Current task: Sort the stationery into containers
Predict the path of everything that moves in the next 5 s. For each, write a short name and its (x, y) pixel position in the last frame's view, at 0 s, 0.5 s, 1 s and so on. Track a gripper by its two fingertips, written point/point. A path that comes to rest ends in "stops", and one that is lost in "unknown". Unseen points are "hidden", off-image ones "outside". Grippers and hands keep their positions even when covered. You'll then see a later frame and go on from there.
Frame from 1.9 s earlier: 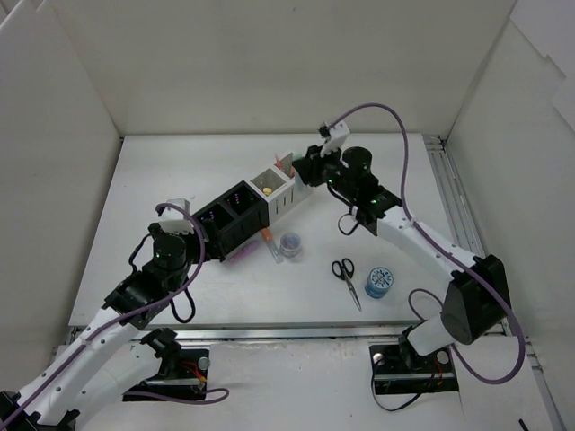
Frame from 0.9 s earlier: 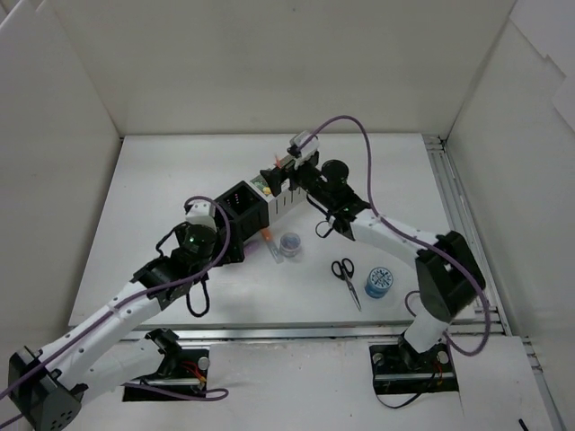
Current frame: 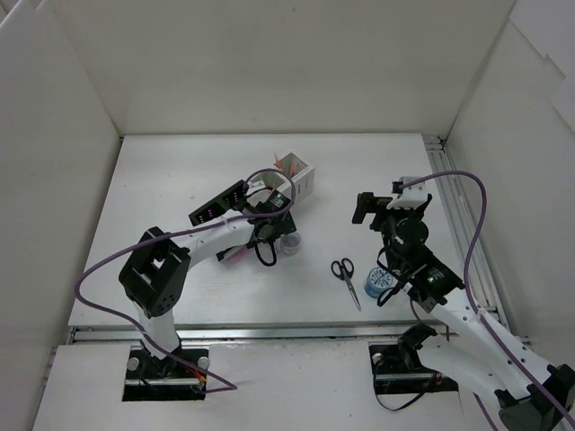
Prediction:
robot's left gripper: (260, 240)/(286, 230) (260, 248)/(282, 238) (268, 246)/(274, 244) (270, 259)/(274, 258) (269, 189)/(273, 189) (263, 156)/(267, 156) (265, 169)/(270, 169) (249, 161)/(278, 164) (189, 156)/(220, 154) (196, 187)/(223, 184) (197, 187)/(225, 185)
robot's right gripper: (360, 194)/(396, 196) (364, 197)/(399, 199) (366, 197)/(402, 200) (375, 197)/(411, 202) (374, 197)/(411, 202) (375, 197)/(411, 201) (374, 198)/(409, 202) (375, 197)/(411, 200) (370, 200)/(405, 202) stops

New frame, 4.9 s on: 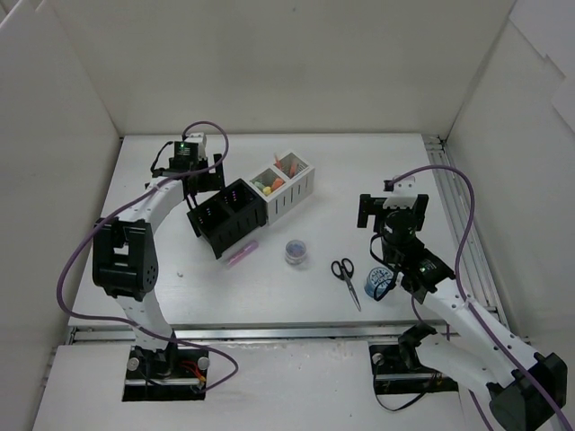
robot's left gripper: (196, 187)/(224, 185) (198, 190)/(226, 187) (195, 192)/(224, 188) (194, 182)/(228, 189) (252, 254)/(275, 274) (246, 258)/(270, 275) (245, 251)/(269, 267) (246, 249)/(271, 263) (249, 251)/(268, 262) (261, 268)/(280, 282) (242, 248)/(264, 260)

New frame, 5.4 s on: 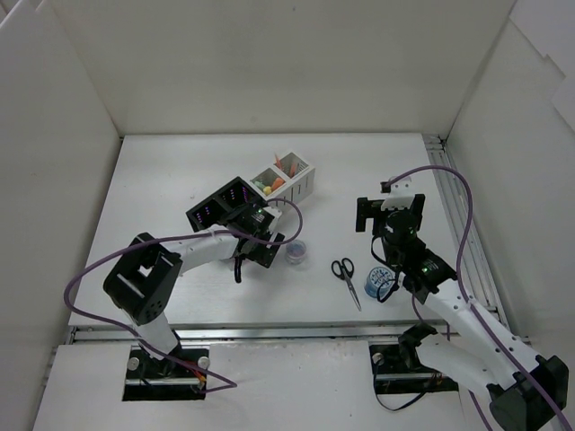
purple highlighter: hidden (256, 269) (254, 228) (256, 166) (266, 176) hidden (272, 171) stops
robot's left gripper: (245, 249)/(266, 260) (263, 261)/(267, 262) (262, 201)/(266, 203) (266, 145)/(270, 147) (271, 163)/(275, 164) (264, 168)/(283, 173) (198, 153)/(231, 154) (189, 189)/(210, 187) (200, 188)/(218, 187) (204, 188)/(222, 187) (207, 187)/(225, 186)

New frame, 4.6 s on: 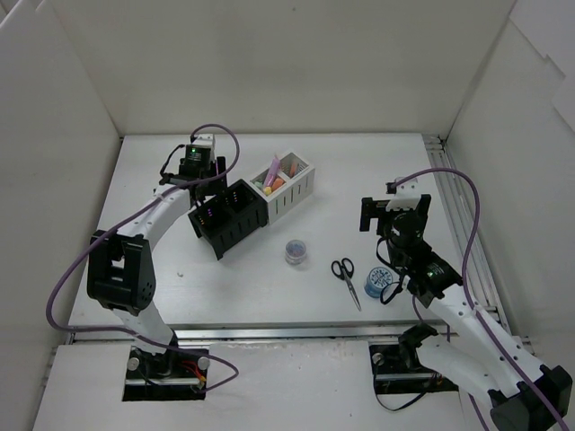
robot's left gripper: (206, 187)/(224, 187) (207, 184)/(228, 184) (251, 137)/(278, 144) (256, 155)/(281, 163) (259, 161)/(273, 166) (268, 154)/(280, 158) (272, 159)/(276, 161) (267, 159)/(272, 160) (266, 153)/(271, 154) (266, 167)/(275, 168) (248, 157)/(280, 163)

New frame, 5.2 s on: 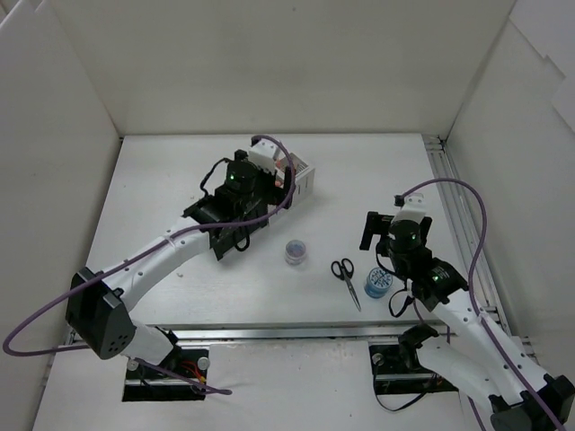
blue tub with patterned lid: (379, 282) (379, 282) (374, 275) (335, 240) (285, 205) hidden hidden (237, 202) stops
robot's left gripper: (265, 175)/(296, 187) (259, 226)/(287, 239) (238, 225)/(269, 235) (215, 224)/(248, 228) (173, 254)/(204, 241) (168, 258)/(198, 241) (165, 255)/(194, 239) (165, 255)/(195, 239) (171, 238)/(201, 226) (213, 181)/(240, 183) (233, 187)/(243, 189)
robot's right gripper: (366, 230)/(399, 234) (362, 268)/(392, 277) (366, 278)/(385, 285) (336, 234)/(355, 230) (242, 198)/(257, 184) (231, 201)/(244, 188) (229, 202)/(242, 189) (226, 203)/(243, 185) (240, 201)/(263, 182) (315, 209)/(348, 201) (345, 218)/(380, 216)

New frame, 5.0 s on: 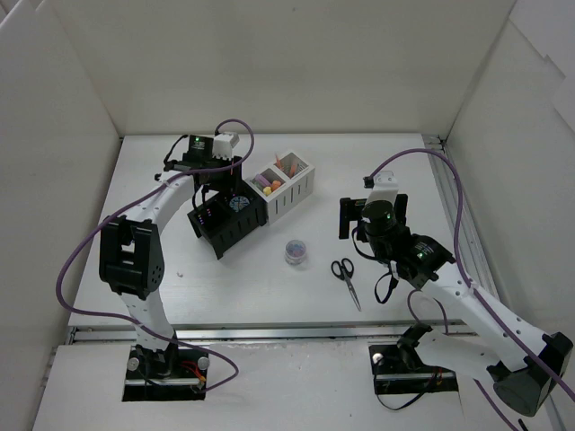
clear jar of paper clips: (296, 251) (296, 251) (296, 251) (296, 251) (296, 251) (296, 251) hidden hidden hidden (239, 196) (239, 198)
robot's left gripper: (233, 186)/(244, 188) (237, 191)/(244, 193) (222, 184)/(247, 191) (252, 191)/(280, 204) (289, 245)/(312, 263) (291, 246)/(309, 259) (293, 240)/(306, 249) (242, 184)/(259, 190) (230, 188)/(257, 196) (222, 187)/(254, 196) (219, 211)/(250, 219)
robot's right gripper: (345, 218)/(379, 216) (346, 218)/(381, 216) (349, 218)/(384, 217) (360, 230)/(394, 232) (373, 242)/(406, 249) (373, 244)/(406, 250) (374, 243)/(407, 249) (374, 243)/(408, 249) (372, 246)/(405, 251) (355, 259)/(379, 261) (350, 266)/(358, 266)

